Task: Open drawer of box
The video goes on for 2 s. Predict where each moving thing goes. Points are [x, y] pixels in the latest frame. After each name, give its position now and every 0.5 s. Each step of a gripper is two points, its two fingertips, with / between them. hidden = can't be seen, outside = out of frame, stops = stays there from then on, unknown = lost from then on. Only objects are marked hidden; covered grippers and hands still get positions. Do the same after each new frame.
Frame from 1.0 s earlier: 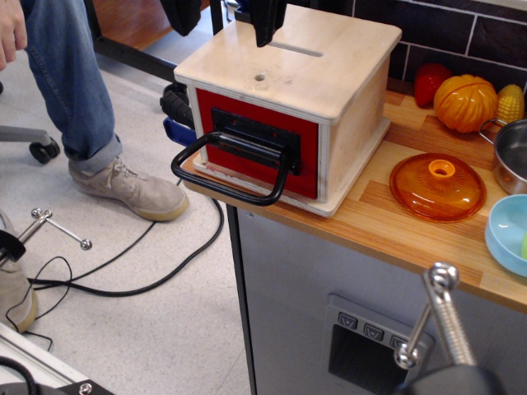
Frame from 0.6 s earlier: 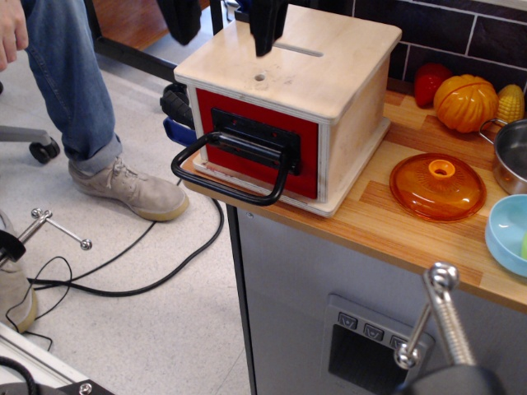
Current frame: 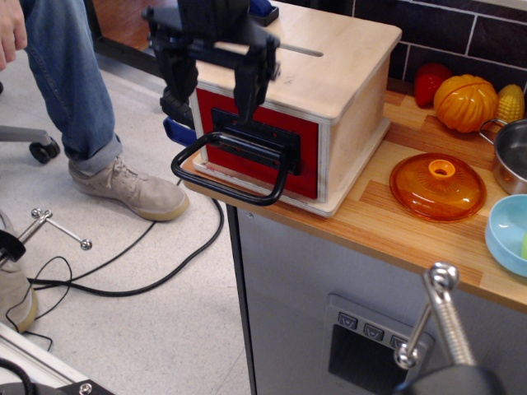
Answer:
red-fronted wooden drawer with black handle: [282, 113] [281, 114] [277, 119] [273, 124] [258, 142]
black robot gripper: [182, 100]/[245, 121] [181, 173]/[242, 196] [189, 183]/[250, 206] [182, 189]/[243, 212] [159, 214]/[221, 239]

